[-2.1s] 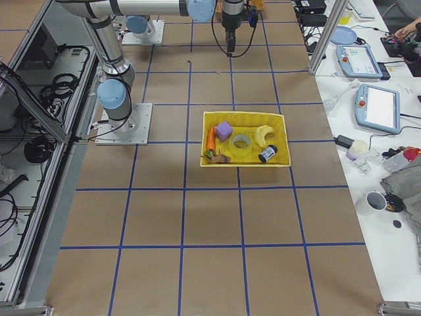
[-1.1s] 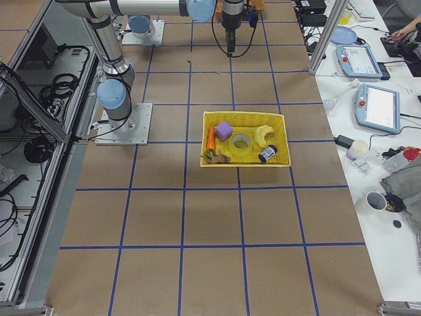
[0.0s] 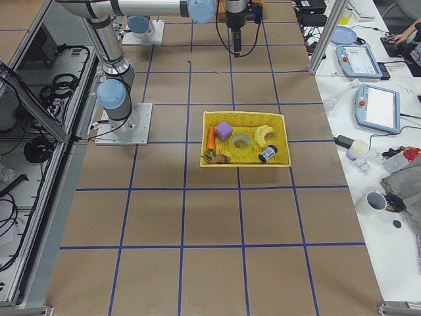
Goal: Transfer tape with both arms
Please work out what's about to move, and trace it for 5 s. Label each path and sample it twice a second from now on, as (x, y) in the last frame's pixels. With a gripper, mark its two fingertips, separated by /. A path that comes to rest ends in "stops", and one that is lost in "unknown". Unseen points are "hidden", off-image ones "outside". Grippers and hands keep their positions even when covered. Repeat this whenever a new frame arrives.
robot's right gripper: (236, 43)/(237, 57) (236, 44)/(237, 58) (236, 44)/(238, 57) (235, 44)/(237, 58) (235, 44)/(237, 57) (241, 54)/(244, 68) (244, 98)/(253, 113) (241, 134)/(252, 146) (242, 143)/(251, 156) (244, 148)/(248, 154) (248, 148)/(250, 152)

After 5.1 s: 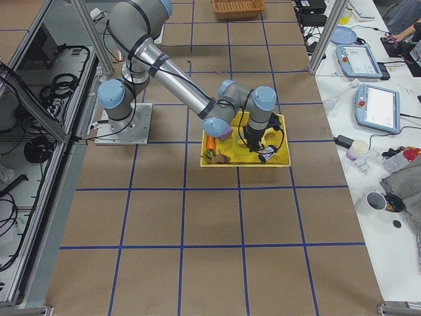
yellow tape roll: (244, 143) (253, 111) (251, 81) (246, 74) (242, 72) (238, 70) stops
robot's left gripper: outside outside outside outside outside outside outside/(233, 3) (236, 21)/(238, 29) (238, 42)/(240, 51) (237, 56)/(238, 64) (235, 63)/(236, 68)
robot's right gripper: (249, 148)/(251, 151) (259, 117)/(261, 120) (256, 83)/(257, 85) (246, 70)/(246, 73) (241, 71)/(242, 74) (246, 58)/(250, 69) (246, 48)/(248, 60) (223, 44)/(224, 57) stops

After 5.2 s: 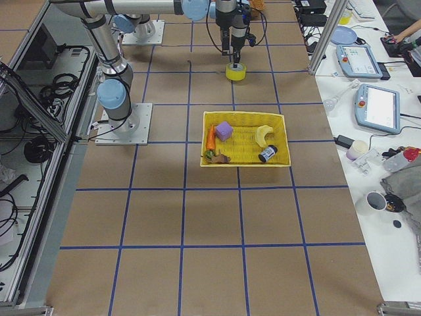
robot's left gripper: (236, 64)/(236, 67) (240, 48)/(240, 50) (246, 1)/(246, 3) outside outside outside outside outside outside outside outside

